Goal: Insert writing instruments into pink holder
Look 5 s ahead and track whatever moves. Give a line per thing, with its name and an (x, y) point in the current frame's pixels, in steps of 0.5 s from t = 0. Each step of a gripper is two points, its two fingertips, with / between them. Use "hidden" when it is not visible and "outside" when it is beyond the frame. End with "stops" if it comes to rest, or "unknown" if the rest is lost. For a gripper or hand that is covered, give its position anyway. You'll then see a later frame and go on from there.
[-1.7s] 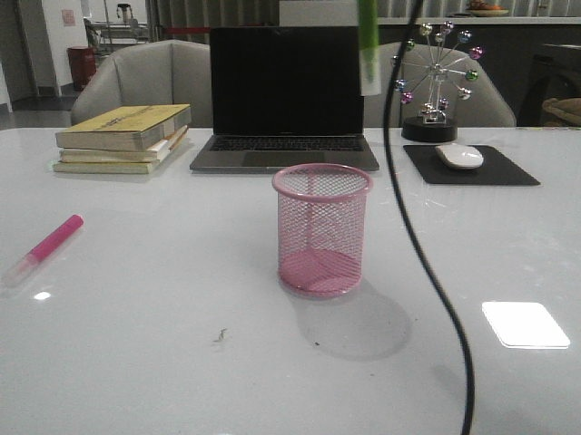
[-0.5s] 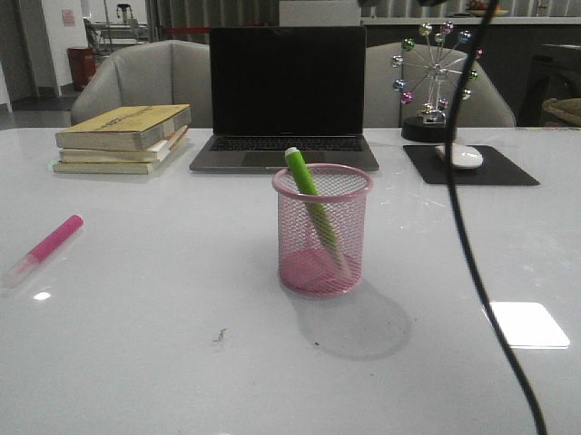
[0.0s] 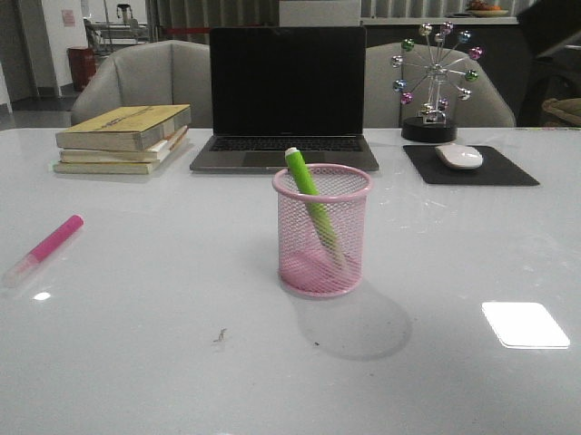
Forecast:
pink highlighter pen: (43, 250) (43, 250) (43, 250) (43, 250) (38, 251) (37, 224) (98, 138) (227, 66) (334, 131) (335, 175) (334, 217)
robot's left gripper: outside outside outside (19, 198)/(67, 200) (48, 227)/(91, 229) (62, 228)/(79, 229) (79, 70)/(98, 71) outside (344, 64)/(366, 66) (337, 71)/(375, 75) (288, 2)/(330, 4)
robot's right gripper: (545, 36)/outside (570, 55)/outside stops

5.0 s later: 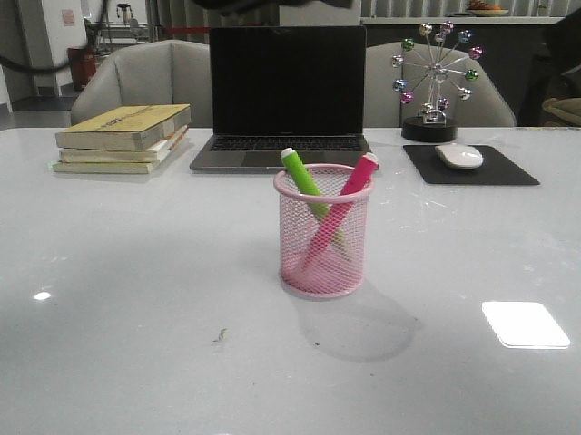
robot's left gripper: (288, 2)/(330, 4) outside outside outside outside outside outside outside stops
robot's right gripper: (570, 55)/outside (570, 55)/outside (570, 55)/outside outside outside outside outside outside outside outside outside

